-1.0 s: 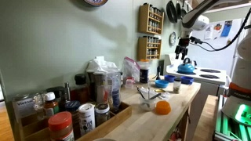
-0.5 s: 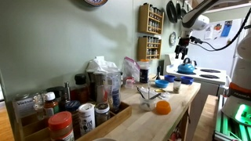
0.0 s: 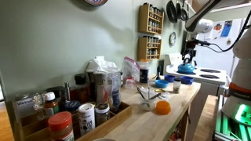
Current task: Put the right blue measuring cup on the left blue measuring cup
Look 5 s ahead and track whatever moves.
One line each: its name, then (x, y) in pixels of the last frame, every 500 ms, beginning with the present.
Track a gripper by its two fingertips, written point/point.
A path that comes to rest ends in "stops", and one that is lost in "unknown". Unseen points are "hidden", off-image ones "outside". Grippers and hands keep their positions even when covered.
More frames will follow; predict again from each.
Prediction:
dark blue measuring cup: (187, 80) (187, 80) (187, 80) (187, 80) (187, 80) (187, 80) (187, 80) (187, 80) (187, 75) (176, 71) (173, 69)
gripper: (190, 61)/(183, 60) (201, 67)/(192, 67) (202, 69)/(192, 70) (203, 76)/(192, 75) (200, 79)/(189, 77) (199, 80)/(190, 79) (194, 80)/(191, 80) (193, 79)/(193, 79) (193, 73)/(193, 73) (179, 69)/(179, 69) (177, 69)/(177, 69)

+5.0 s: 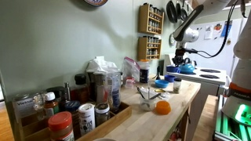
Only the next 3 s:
dark blue measuring cup: (173, 69) (174, 68) (173, 69) (171, 72) (171, 73) (171, 75) (170, 76)
gripper: (177, 69)/(177, 69) (179, 66)/(178, 66) (177, 68)/(177, 68) (175, 71)/(175, 71) (175, 72)/(175, 72) stops

